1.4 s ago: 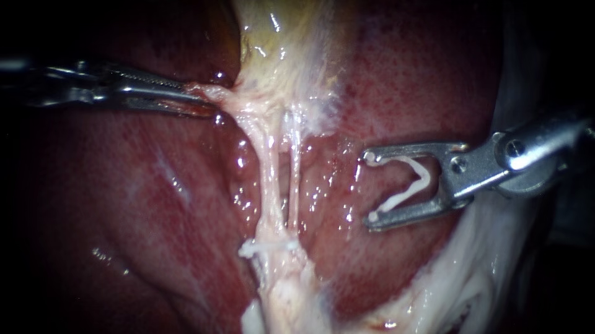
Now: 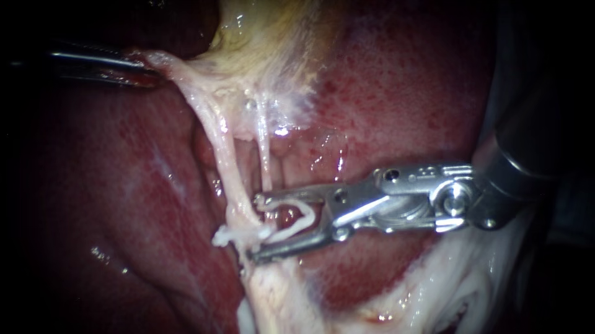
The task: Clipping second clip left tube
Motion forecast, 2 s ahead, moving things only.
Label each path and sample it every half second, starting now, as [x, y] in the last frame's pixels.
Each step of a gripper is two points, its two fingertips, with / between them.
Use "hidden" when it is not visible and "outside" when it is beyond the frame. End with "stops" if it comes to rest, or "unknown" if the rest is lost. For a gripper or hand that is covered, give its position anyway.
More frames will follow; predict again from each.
white surgical clip: [286, 223] [264, 225] [241, 228] [229, 235] [224, 245]
right gripper: [256, 199]/[251, 258] [234, 202]/[229, 257] [211, 205]/[208, 256] [198, 214]/[194, 262] [190, 225]/[186, 271]

